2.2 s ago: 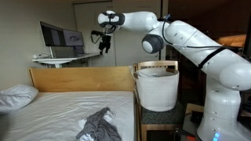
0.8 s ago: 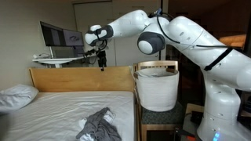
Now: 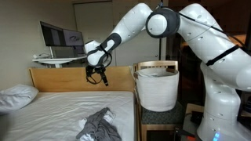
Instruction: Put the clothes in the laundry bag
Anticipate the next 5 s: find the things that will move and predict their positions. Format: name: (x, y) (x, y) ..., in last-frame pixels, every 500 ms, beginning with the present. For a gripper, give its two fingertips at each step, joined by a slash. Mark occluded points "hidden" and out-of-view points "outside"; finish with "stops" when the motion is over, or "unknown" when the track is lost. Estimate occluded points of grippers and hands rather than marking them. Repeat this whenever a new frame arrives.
gripper: (107, 85)/(105, 80) (118, 93)/(113, 88) (122, 92)/(117, 87) (119, 112)/(111, 107) (109, 125)/(100, 118) (103, 123)/(95, 115) (102, 123)/(95, 114) (100, 125)/(93, 116) (99, 131)/(93, 121) (100, 133)/(95, 124) (98, 131)/(96, 126)

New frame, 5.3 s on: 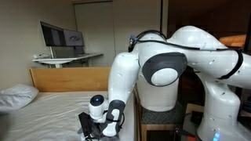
gray garment: (100, 129) (104, 124) (100, 112) (97, 102) (96, 90) (98, 80) (101, 74) (109, 67) (117, 59) (125, 52) (126, 54)
gripper: (99, 128)/(98, 125) (102, 120)/(101, 117) (98, 108)/(97, 106) (95, 97)/(94, 95) (93, 85)/(93, 83) (97, 72)/(97, 70) (99, 68)/(98, 66) (103, 63)/(103, 61) (114, 52)/(114, 51) (125, 47)/(125, 46) (125, 49)/(125, 48)

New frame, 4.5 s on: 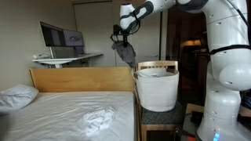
gray garment: (125, 52) (126, 54) (134, 52) (143, 50) (151, 47) (155, 46) (152, 62) (151, 74) (150, 76) stops
gripper: (125, 47)/(125, 46) (125, 49)/(124, 47) (134, 48)/(134, 46) (143, 44)/(143, 43) (154, 40)/(154, 39) (154, 41)/(154, 40) (155, 43)/(155, 41) (152, 48)/(151, 43) (144, 55)/(143, 49) (134, 66)/(131, 61) (127, 72)/(123, 67)

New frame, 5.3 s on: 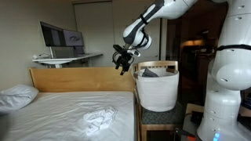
gripper: (121, 75)/(117, 69) (116, 92)/(110, 86) (118, 101)/(111, 95) (113, 107)/(107, 100) (107, 113)/(102, 104) (106, 116)/(102, 107) (106, 117)/(102, 109) (101, 120)/(97, 111) (99, 122)/(96, 112) (100, 122)/(96, 114) (100, 121)/(98, 118)

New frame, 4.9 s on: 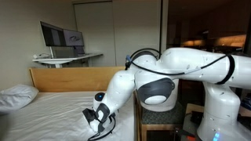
white garment: (99, 120) (101, 120) (106, 108) (105, 95) (105, 79) (105, 64) (105, 59) (110, 54) (121, 45) (125, 43) (127, 45)
gripper: (100, 122)/(98, 117) (102, 120)/(100, 118) (107, 104)/(105, 102) (101, 91)/(100, 89) (103, 70)/(102, 69) (102, 54)/(102, 53) (102, 51)/(102, 50) (106, 47)/(106, 46) (120, 38)/(120, 37) (123, 36)/(123, 35) (127, 37)/(126, 36)

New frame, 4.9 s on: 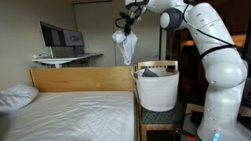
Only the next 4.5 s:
white garment: (126, 44) (130, 48) (135, 51) (142, 54) (152, 55) (156, 61) (158, 74) stops
gripper: (125, 37)/(124, 36) (134, 40)/(132, 40) (135, 42)/(133, 41) (143, 45)/(141, 45) (156, 49)/(154, 49) (160, 51)/(156, 51) (162, 49)/(154, 50) (155, 48)/(147, 47) (149, 47)/(140, 47) (144, 50)/(134, 49)

